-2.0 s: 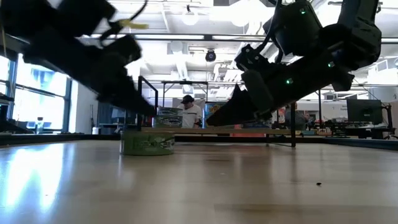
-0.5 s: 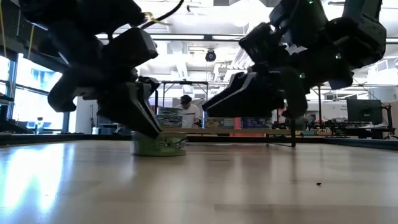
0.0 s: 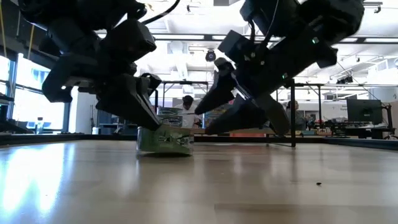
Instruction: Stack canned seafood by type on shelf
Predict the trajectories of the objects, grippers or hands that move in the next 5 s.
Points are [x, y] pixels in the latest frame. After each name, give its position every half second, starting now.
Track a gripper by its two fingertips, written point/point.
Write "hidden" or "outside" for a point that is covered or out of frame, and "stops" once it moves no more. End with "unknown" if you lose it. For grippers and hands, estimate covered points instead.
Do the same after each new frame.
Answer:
green seafood can: [165, 140] [169, 129] [154, 128] [152, 126] [167, 125] [176, 124] [171, 123] [166, 115] [165, 88] [165, 60] [168, 68]
robot's left gripper: [157, 129]/[157, 129] [163, 113]/[163, 113] [141, 107]/[141, 107] [146, 102]/[146, 102] [160, 80]/[160, 80] [182, 94]/[181, 99] [175, 109]/[171, 113] [164, 115]/[161, 118] [158, 67]/[155, 66] [158, 40]/[153, 37] [159, 67]/[156, 63]
robot's right gripper: [205, 132]/[196, 114] [211, 152]/[199, 128] [180, 135]/[177, 114] [159, 138]/[158, 121] [186, 133]/[187, 129] [186, 126]/[189, 125] [183, 124]/[187, 123] [195, 127]/[199, 124] [194, 94]/[196, 96] [166, 41]/[170, 47] [186, 102]/[189, 101]

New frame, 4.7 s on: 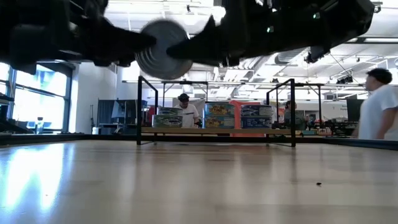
green seafood can: [164, 49] [171, 80] [178, 111] [179, 113] [177, 108] [165, 114] [169, 103] [171, 95] [168, 100] [167, 104] [169, 109]
robot's left gripper: [159, 45]/[155, 41] [170, 69]/[167, 67] [185, 84]/[181, 90] [186, 104]/[183, 109] [176, 100]/[174, 104] [174, 95]/[170, 99] [177, 77]/[177, 83] [173, 86]/[173, 92] [170, 95]/[169, 103] [175, 99]/[173, 107] [176, 96]/[174, 106]
robot's right gripper: [168, 52]/[172, 55] [189, 117]/[193, 117] [184, 117]/[187, 117] [183, 116]/[187, 116] [187, 109]/[191, 110] [187, 100]/[187, 103] [225, 113]/[232, 108] [247, 118]/[255, 110] stops

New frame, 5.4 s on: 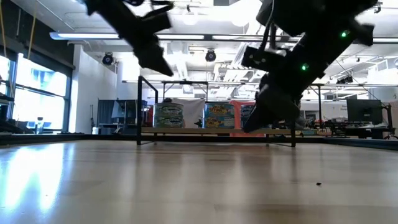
robot's left gripper: [171, 69]/[174, 76] [142, 59]/[143, 58] [131, 51]/[130, 48] [130, 58]/[129, 53] [116, 61]/[114, 56] [98, 50]/[93, 47] [100, 54]/[100, 54] [102, 61]/[102, 61] [102, 62]/[102, 62] [102, 66]/[102, 66] [103, 67]/[103, 67]
robot's right gripper: [245, 129]/[248, 121] [266, 92]/[265, 95] [308, 58]/[303, 63] [318, 60]/[318, 60] [320, 65]/[319, 65] [319, 67]/[319, 67] [309, 76]/[309, 76] [309, 75]/[309, 76] [309, 72]/[309, 73] [314, 54]/[314, 54] [314, 61]/[314, 62]

